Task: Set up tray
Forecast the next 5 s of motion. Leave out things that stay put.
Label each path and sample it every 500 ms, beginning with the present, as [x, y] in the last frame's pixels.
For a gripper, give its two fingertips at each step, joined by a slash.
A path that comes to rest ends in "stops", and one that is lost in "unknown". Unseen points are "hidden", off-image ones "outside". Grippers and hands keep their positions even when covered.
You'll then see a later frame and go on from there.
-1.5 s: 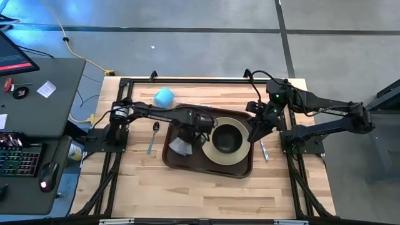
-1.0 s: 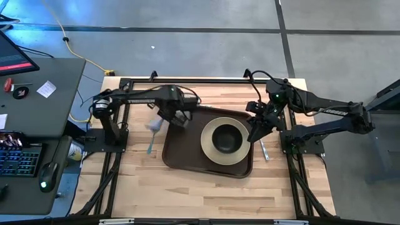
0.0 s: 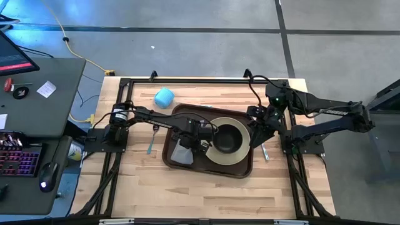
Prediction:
grey napkin: [184, 149] [185, 149] [186, 148] [187, 147] [181, 140] stops
robot's left gripper: [189, 147]/[193, 149] [186, 136]/[192, 140] [188, 129]/[191, 134] [185, 132]/[186, 136] [176, 126]/[177, 129] [169, 128]/[171, 130] [167, 131]/[168, 134] [169, 132]/[171, 135] [184, 150]/[184, 153] [184, 156]/[185, 159] [185, 157]/[186, 160]
robot's right gripper: [253, 146]/[251, 146] [251, 145]/[248, 144] [241, 138]/[240, 137] [237, 134]/[237, 133] [234, 129]/[234, 129] [234, 128]/[234, 127] [237, 131]/[238, 129] [237, 130]/[238, 128] [228, 118]/[230, 116] [220, 123]/[221, 121] [221, 122]/[221, 120]

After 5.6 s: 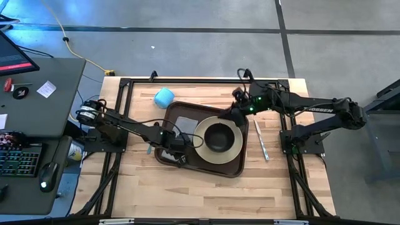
robot's left gripper: [182, 151]/[183, 154] [178, 144]/[179, 147] [175, 144]/[176, 147] [181, 151]/[182, 154] [183, 160]/[185, 162] [189, 159]/[190, 161] [182, 161]/[183, 163] [174, 152]/[175, 155] [174, 149]/[176, 151] [163, 138]/[165, 140] [165, 141]/[166, 144]
robot's right gripper: [218, 117]/[219, 115] [196, 106]/[197, 103] [177, 113]/[179, 109] [181, 129]/[182, 125] [186, 126]/[187, 122] [185, 123]/[187, 119] [185, 125]/[186, 121] [178, 120]/[179, 116] [181, 123]/[183, 119] [191, 117]/[193, 113] [218, 117]/[221, 113]

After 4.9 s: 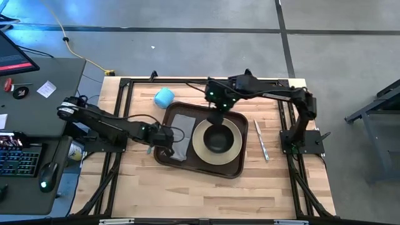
brown tray: [201, 140] [199, 141] [199, 141] [199, 141] [199, 141] [201, 149] [202, 153] stops
grey napkin: [179, 137] [177, 138] [177, 139] [177, 139] [177, 139] [179, 145] [181, 149] stops
cream plate: [217, 141] [216, 142] [216, 142] [215, 142] [215, 142] [214, 156] [216, 161] stops
black bowl: [219, 139] [217, 139] [217, 139] [217, 140] [216, 141] [216, 157] [218, 164] stops
robot's left gripper: [168, 141]/[169, 143] [162, 143]/[164, 145] [165, 135]/[167, 137] [166, 132]/[167, 135] [165, 132]/[166, 134] [164, 131]/[165, 134] [164, 132]/[165, 134] [163, 132]/[165, 135] [163, 132]/[164, 134] [163, 132]/[164, 134] [169, 131]/[171, 134]
robot's right gripper: [214, 115]/[217, 111] [225, 127]/[228, 125] [240, 140]/[244, 138] [238, 140]/[242, 140] [233, 145]/[237, 144] [236, 159]/[237, 159] [238, 157]/[238, 157] [239, 157]/[243, 156] [248, 154]/[254, 153] [253, 148]/[257, 148] [250, 157]/[255, 156]

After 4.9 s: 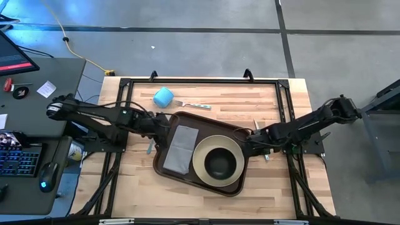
black bowl: [220, 164] [218, 162] [216, 162] [216, 162] [216, 162] [217, 160] [223, 157] stops
robot's left gripper: [166, 132]/[167, 135] [177, 125]/[177, 128] [183, 113]/[183, 113] [182, 110]/[182, 112] [182, 110]/[182, 110] [182, 106]/[182, 107] [179, 109]/[180, 110] stops
robot's right gripper: [252, 155]/[257, 154] [248, 154]/[252, 154] [246, 154]/[250, 154] [244, 153]/[249, 153] [244, 150]/[248, 150] [244, 144]/[248, 143] [245, 134]/[247, 133] [244, 135]/[247, 135] [243, 132]/[245, 132] [240, 146]/[241, 145] [239, 150]/[240, 149]

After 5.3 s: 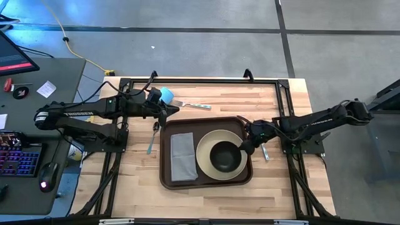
black bowl: [226, 157] [225, 161] [219, 149] [223, 155] [223, 153] [223, 153] [223, 153] [221, 154] stops
robot's left gripper: [179, 108]/[179, 109] [179, 108]/[179, 109] [179, 109]/[180, 110] [179, 109]/[180, 110] [179, 109]/[180, 110] [179, 109]/[180, 110] [179, 109]/[180, 110] [179, 109]/[180, 110] [179, 109]/[179, 110] [169, 98]/[170, 99] [169, 89]/[171, 90]
robot's right gripper: [238, 149]/[239, 148] [232, 149]/[232, 149] [228, 139]/[228, 138] [232, 142]/[232, 142] [230, 141]/[231, 141] [232, 137]/[235, 135] [235, 129]/[237, 128] [234, 138]/[236, 137] [239, 139]/[240, 138] [241, 127]/[241, 127] [239, 128]/[240, 127]

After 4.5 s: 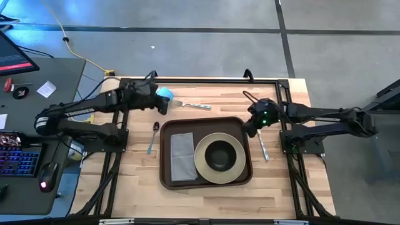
blue mug: [163, 97] [163, 97] [163, 97] [163, 97] [163, 97] [164, 97] [165, 98] [171, 88] [186, 90] [198, 94] [200, 97]
robot's left gripper: [169, 98]/[170, 99] [169, 89]/[171, 90] [150, 77]/[156, 80] [149, 90]/[151, 92] [152, 93]/[154, 94] [156, 94]/[158, 96] [157, 96]/[157, 96] [162, 85]/[163, 85] [183, 80]/[183, 81] [194, 80]/[194, 81] [198, 85]/[198, 86]
robot's right gripper: [241, 127]/[241, 127] [239, 128]/[240, 127] [239, 123]/[239, 122] [238, 118]/[239, 117] [237, 117]/[238, 117] [237, 121]/[238, 121] [237, 123]/[237, 123] [232, 112]/[232, 112] [227, 92]/[228, 91] [223, 80]/[225, 80] [212, 95]/[215, 93]

